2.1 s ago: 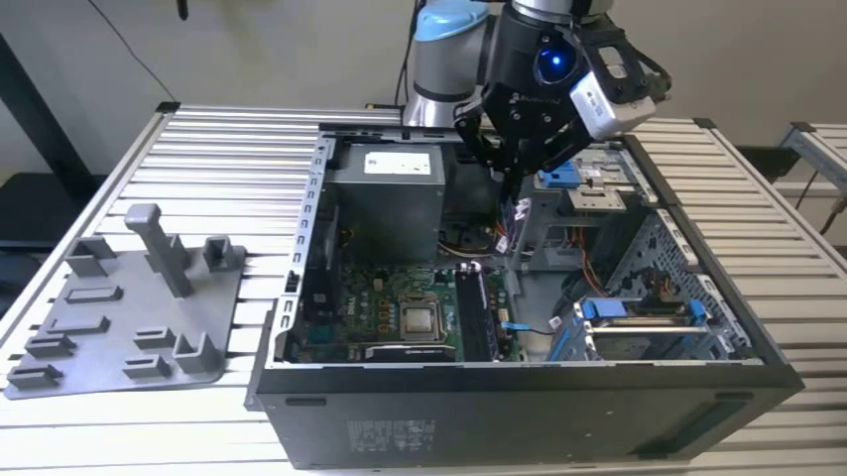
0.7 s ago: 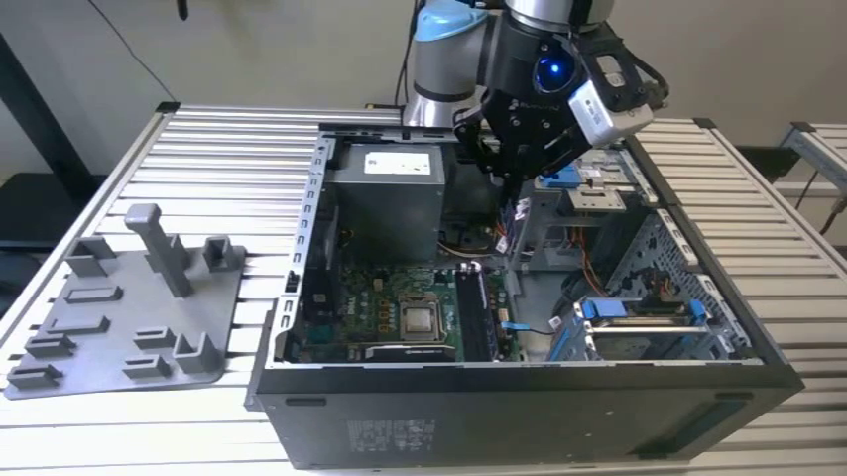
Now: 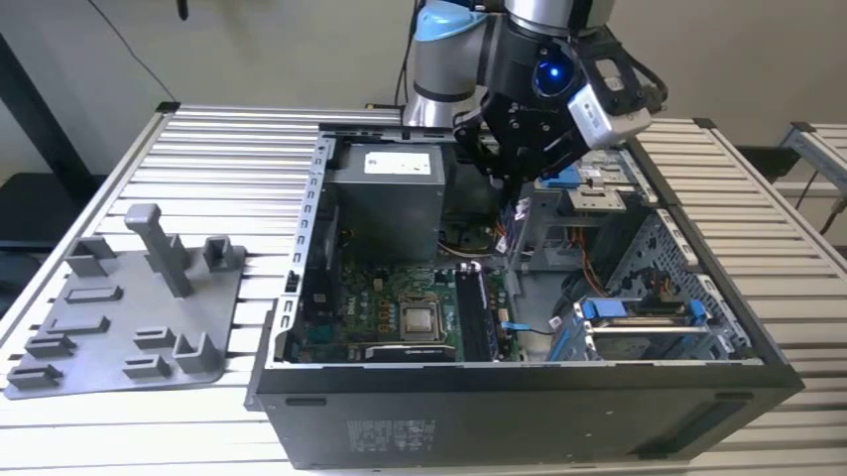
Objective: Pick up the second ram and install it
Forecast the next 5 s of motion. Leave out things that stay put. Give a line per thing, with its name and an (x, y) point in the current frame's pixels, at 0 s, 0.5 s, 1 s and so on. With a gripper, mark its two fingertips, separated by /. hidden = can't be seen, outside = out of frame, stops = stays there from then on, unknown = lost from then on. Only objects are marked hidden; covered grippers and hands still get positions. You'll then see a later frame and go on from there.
RAM stick: (507, 216) (507, 217) (507, 219) (507, 220) (507, 222) (507, 223) (508, 225) (508, 227) stops

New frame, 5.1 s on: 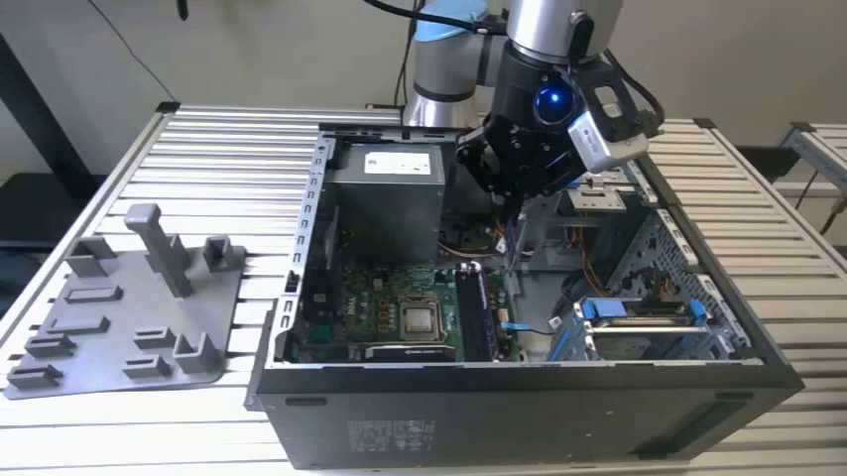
RAM stick: (510, 233) (510, 235) (511, 237) (511, 239) (512, 241) (512, 243) (512, 245) (512, 248) (512, 250) stops
gripper: (511, 217)/(507, 217) (511, 219)/(507, 219) (512, 220)/(508, 220) (512, 222)/(508, 222) (512, 224)/(508, 224) (513, 225)/(509, 225) (513, 227)/(509, 227) (513, 229)/(510, 229) (514, 231)/(510, 231) stops

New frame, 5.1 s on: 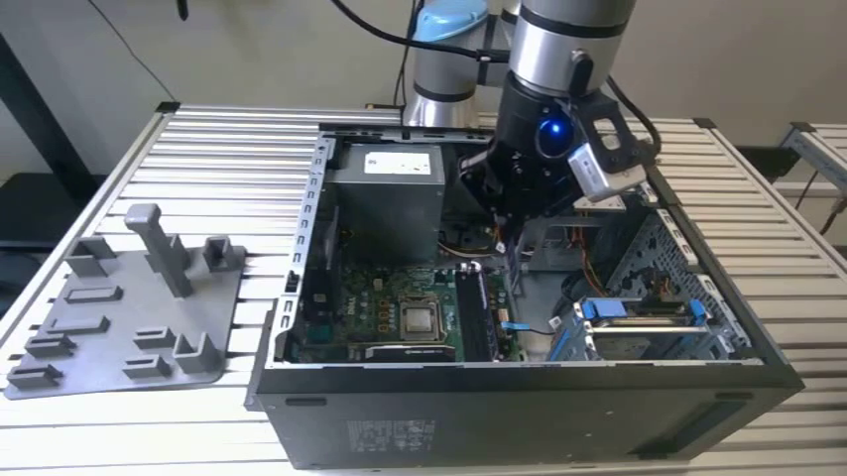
RAM stick: (511, 255) (510, 259) (509, 263) (507, 269) (500, 273) (492, 276) (483, 279) (475, 283) (472, 291) (470, 298) (470, 305)
gripper: (513, 236)/(509, 236) (512, 239)/(509, 239) (511, 243)/(507, 243) (510, 249)/(506, 248) (508, 252)/(505, 252) (499, 255)/(496, 255) (484, 260)/(481, 260) (477, 266)/(474, 265) (476, 273)/(472, 273) (476, 282)/(472, 282) (476, 292)/(472, 292)

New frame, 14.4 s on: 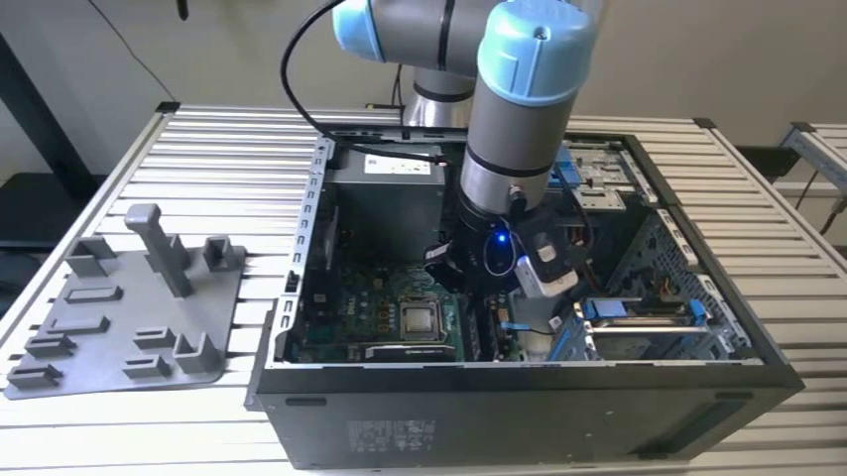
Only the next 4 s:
gripper: (477, 307)/(474, 307) (477, 308)/(474, 308) (477, 308)/(474, 308) (477, 308)/(474, 308) (479, 308)/(472, 308) (482, 303)/(472, 303) (484, 292)/(474, 292) stops

